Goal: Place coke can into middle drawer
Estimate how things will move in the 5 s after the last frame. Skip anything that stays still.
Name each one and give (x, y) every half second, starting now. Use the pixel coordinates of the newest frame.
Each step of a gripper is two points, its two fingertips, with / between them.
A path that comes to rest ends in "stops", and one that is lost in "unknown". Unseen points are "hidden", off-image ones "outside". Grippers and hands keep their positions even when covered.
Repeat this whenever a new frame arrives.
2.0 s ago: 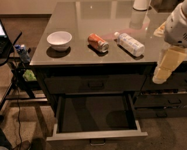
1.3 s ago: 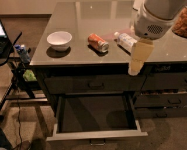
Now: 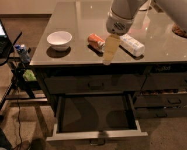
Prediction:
robot gripper: (106, 64)/(110, 30) (101, 59)/(107, 30) (97, 55)/(104, 30) (93, 51)/(102, 29) (89, 48)/(99, 30) (89, 48)/(100, 31) (91, 50)/(102, 33) (93, 51)/(104, 35) (95, 52)/(104, 38) (96, 51)/(102, 40) (96, 51)/(101, 41)

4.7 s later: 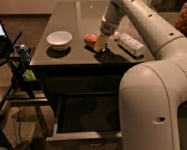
red coke can: (96, 43) (94, 44) (94, 44) (92, 45) (89, 42) (89, 39) (96, 33) (97, 34) (105, 38) (113, 47) (113, 57)
robot gripper: (96, 51)/(101, 41) (96, 51)/(100, 41) (96, 52)/(100, 42) (95, 53)/(99, 42) (91, 50)/(95, 40) (90, 47)/(95, 36) (97, 42)/(103, 32) (99, 43)/(104, 33) (107, 49)/(112, 37) (116, 60)/(121, 46) (115, 69)/(121, 56)

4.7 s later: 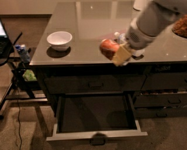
red coke can: (115, 52) (113, 59) (109, 75) (106, 89) (103, 96) (99, 106) (98, 108) (97, 111) (95, 117) (94, 120) (92, 120)
robot gripper: (117, 64)/(122, 51) (114, 71)/(120, 59) (110, 87)/(116, 75) (107, 100)/(113, 89) (103, 107)/(110, 97) (98, 115)/(105, 106) (96, 117)/(103, 109) (95, 120)/(102, 112) (93, 125)/(100, 117) (91, 128)/(98, 120) (89, 127)/(96, 120)

